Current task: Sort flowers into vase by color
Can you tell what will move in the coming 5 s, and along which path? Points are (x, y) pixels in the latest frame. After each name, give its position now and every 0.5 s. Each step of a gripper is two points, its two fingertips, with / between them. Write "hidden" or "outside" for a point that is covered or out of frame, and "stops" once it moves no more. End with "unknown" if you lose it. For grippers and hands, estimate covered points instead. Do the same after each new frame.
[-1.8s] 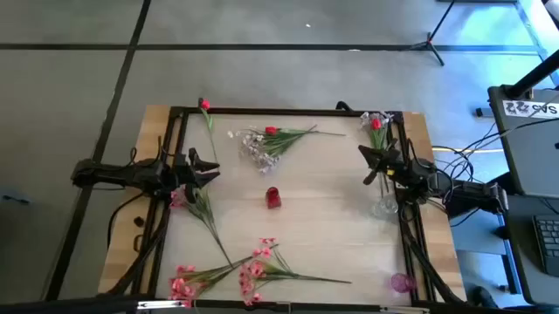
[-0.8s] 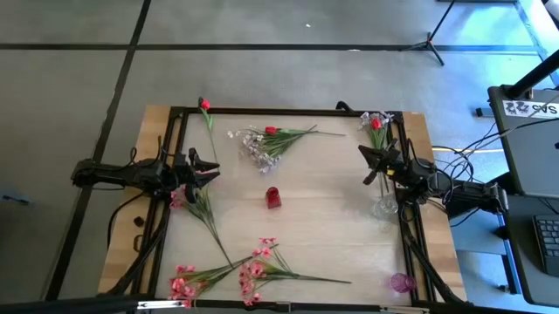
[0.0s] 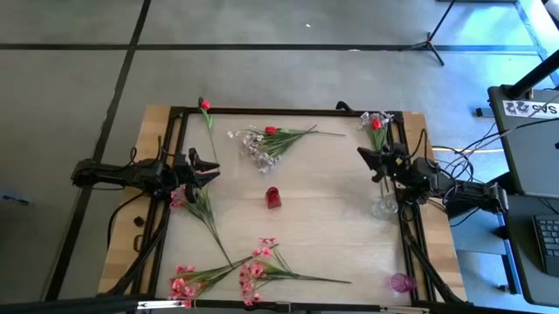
red tulip: (378, 155) (378, 155) (378, 155) (378, 155) (378, 152) (373, 152) (354, 165) (336, 190) (335, 206) (339, 214) (339, 214)
white flower bunch: (379, 142) (379, 142) (379, 142) (379, 142) (377, 140) (371, 140) (350, 147) stops
robot's right gripper: (357, 150)/(357, 149) (338, 155)/(340, 151) (350, 133)/(359, 130) (375, 143)/(385, 142) (374, 147)/(381, 147) (371, 137)/(374, 137) (344, 157)/(346, 156) (322, 182)/(323, 181) (323, 210)/(324, 208) (323, 208)/(328, 200) (323, 203)/(328, 193)

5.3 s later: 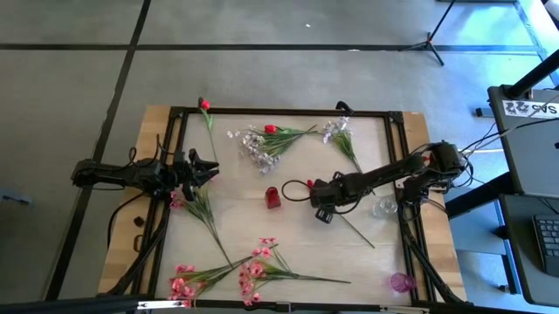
red tulip: (339, 214) (320, 196) (296, 185) (285, 177) (282, 169) (276, 168) (270, 172) (263, 173) (256, 171) stops
robot's right gripper: (322, 202)/(326, 194) (306, 190)/(307, 189) (279, 179)/(280, 179) (285, 178)/(285, 178) (278, 162)/(278, 162) (270, 172)/(270, 171) (265, 180)/(268, 172) (281, 195)/(286, 177) (295, 149)/(303, 137) (299, 129)/(303, 122) (298, 134)/(300, 128)

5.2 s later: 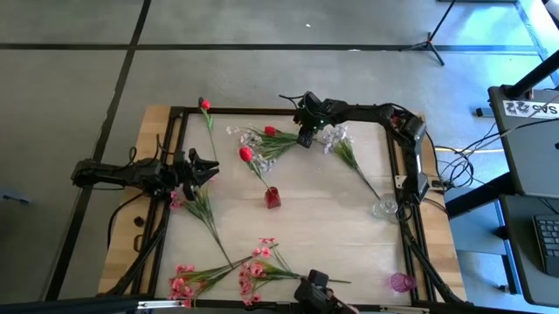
red tulip: (301, 137) (301, 137) (303, 134) (316, 151) (339, 204) (348, 225) (350, 222) (327, 198) (295, 176) (274, 167) (274, 162)
robot's right gripper: (297, 135)/(300, 129) (293, 136)/(296, 131) (294, 127)/(294, 126) (315, 155)/(316, 155) (335, 213)/(335, 213) (332, 219)/(339, 211) (330, 208)/(336, 203) (312, 190)/(313, 189) (290, 164)/(290, 163) (270, 154)/(270, 154) (271, 154)/(271, 153)

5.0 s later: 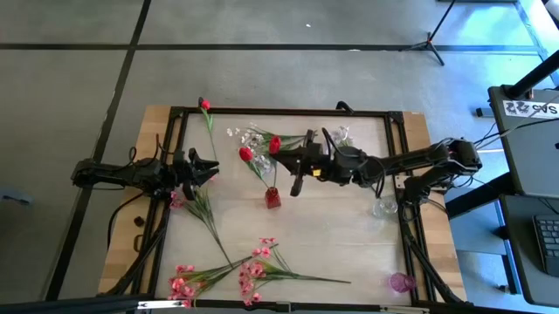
red tulip: (274, 162) (271, 165) (267, 167) stops
robot's left gripper: (219, 164)/(219, 171) (219, 164)/(219, 171) (219, 163)/(219, 170) (218, 163)/(217, 169) (215, 154)/(215, 160) (208, 132)/(215, 134) (202, 132)/(210, 132) (202, 127)/(212, 126) (206, 130)/(215, 129) (215, 127)/(216, 127) (215, 121)/(215, 121)
robot's right gripper: (271, 154)/(271, 153) (265, 164)/(266, 163) (265, 174)/(269, 162) (287, 179)/(293, 161) (318, 197)/(327, 179) (322, 196)/(331, 179) (324, 198)/(332, 181) (324, 197)/(333, 180) (324, 198)/(333, 181) (323, 203)/(331, 186) (322, 205)/(329, 188)

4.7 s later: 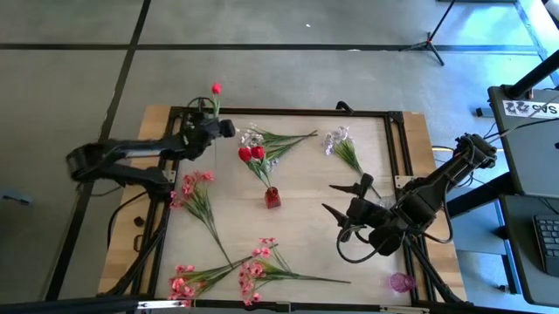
red tulip: (216, 122) (207, 127) (232, 178) (256, 229) (273, 231) (287, 222) (302, 212) (289, 179) (288, 170) (286, 171) (282, 168)
robot's left gripper: (218, 118)/(218, 118) (212, 136)/(212, 136) (218, 190)/(218, 190) (261, 239)/(261, 239) (280, 231)/(280, 232) (283, 227)/(283, 228) (262, 218)/(266, 228) (255, 227)/(258, 237) (262, 219)/(265, 228) (265, 215)/(269, 223) (264, 215)/(268, 224)
robot's right gripper: (323, 204)/(330, 187) (321, 205)/(329, 188) (310, 215)/(317, 197) (294, 240)/(297, 217) (284, 246)/(282, 223) (281, 239)/(280, 232) (286, 216)/(286, 215) (278, 174)/(278, 173) (281, 166)/(281, 166) (280, 167)/(280, 166) (276, 165)/(277, 163)

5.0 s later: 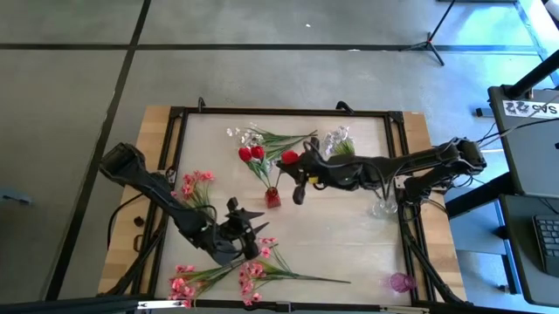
white flower bunch: (348, 155) (348, 155) (348, 155) (348, 155) (348, 155) (350, 156) (346, 144) (366, 141) (399, 156) (406, 167) (401, 170)
robot's left gripper: (264, 215)/(268, 224) (260, 211)/(263, 221) (259, 211)/(263, 220) (259, 215)/(262, 224) (260, 214)/(263, 223) (259, 215)/(263, 224) (259, 215)/(263, 224) (259, 211)/(263, 220) (262, 202)/(267, 210) stops
robot's right gripper: (276, 165)/(277, 163) (278, 178)/(283, 164) (307, 186)/(314, 166) (341, 169)/(352, 153) (350, 160)/(358, 153) (349, 159)/(354, 156) (348, 147)/(349, 146) (360, 145)/(360, 144) (395, 170)/(395, 169) (400, 173)/(400, 172) (391, 172)/(391, 172)

